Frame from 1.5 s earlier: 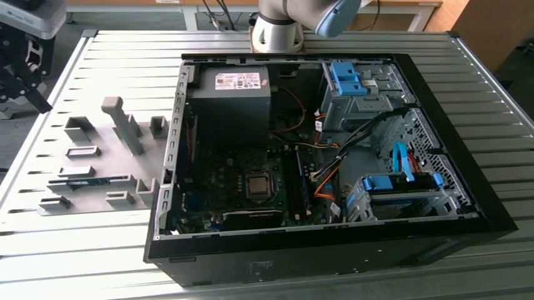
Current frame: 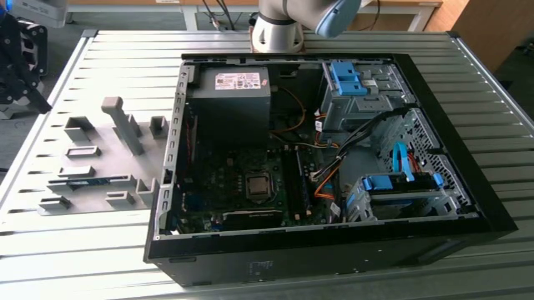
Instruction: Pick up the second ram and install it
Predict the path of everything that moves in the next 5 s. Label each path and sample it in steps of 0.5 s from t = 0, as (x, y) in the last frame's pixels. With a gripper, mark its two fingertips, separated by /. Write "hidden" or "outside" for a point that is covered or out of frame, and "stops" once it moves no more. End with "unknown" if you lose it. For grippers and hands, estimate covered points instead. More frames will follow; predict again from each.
gripper: (46, 114)/(46, 115) (45, 115)/(45, 115) (45, 116)/(45, 116) (45, 116)/(45, 116) (45, 116)/(45, 116) (46, 117)/(45, 117) (49, 118)/(46, 122) (51, 120)/(47, 126) (53, 122)/(49, 131) stops

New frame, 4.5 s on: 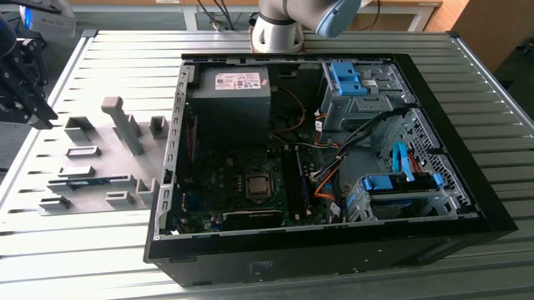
gripper: (53, 123)/(49, 132) (53, 123)/(49, 132) (53, 123)/(49, 132) (55, 120)/(48, 136) (59, 125)/(52, 141) (63, 130)/(56, 145) (63, 130)/(56, 146) (63, 130)/(57, 146) (64, 131)/(57, 147) (65, 133)/(59, 148) (68, 136)/(61, 152)

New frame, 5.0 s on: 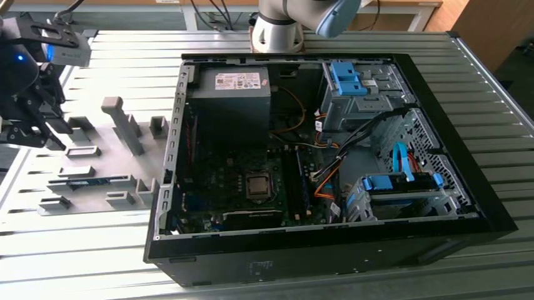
gripper: (68, 136)/(61, 152) (70, 139)/(63, 155) (70, 140)/(64, 155) (70, 140)/(64, 156) (71, 141)/(65, 156) (71, 141)/(65, 156) (72, 142)/(66, 157) (73, 144)/(67, 159) (75, 148)/(69, 163) (77, 151)/(72, 166) (80, 155)/(74, 169)

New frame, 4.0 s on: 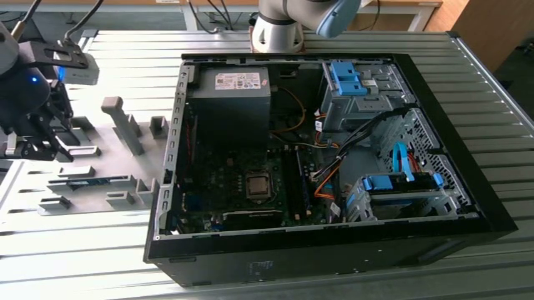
gripper: (75, 148)/(69, 163) (77, 151)/(72, 166) (80, 155)/(74, 169) (80, 155)/(75, 170) (81, 157)/(75, 172) (82, 161)/(77, 176) (84, 165)/(79, 179) (86, 167)/(81, 182) stops

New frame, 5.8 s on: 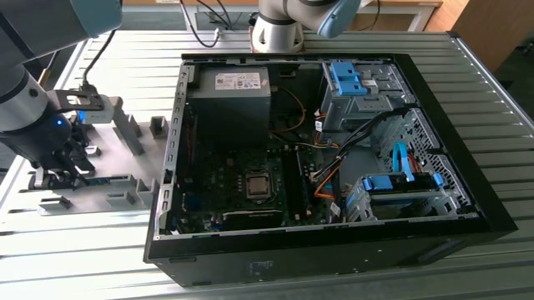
gripper: (90, 172)/(85, 186) (90, 173)/(85, 187) (91, 174)/(86, 189) (91, 175)/(86, 189) (91, 176)/(87, 190) (91, 177)/(87, 189) (91, 178)/(87, 188) (90, 181)/(88, 186) stops

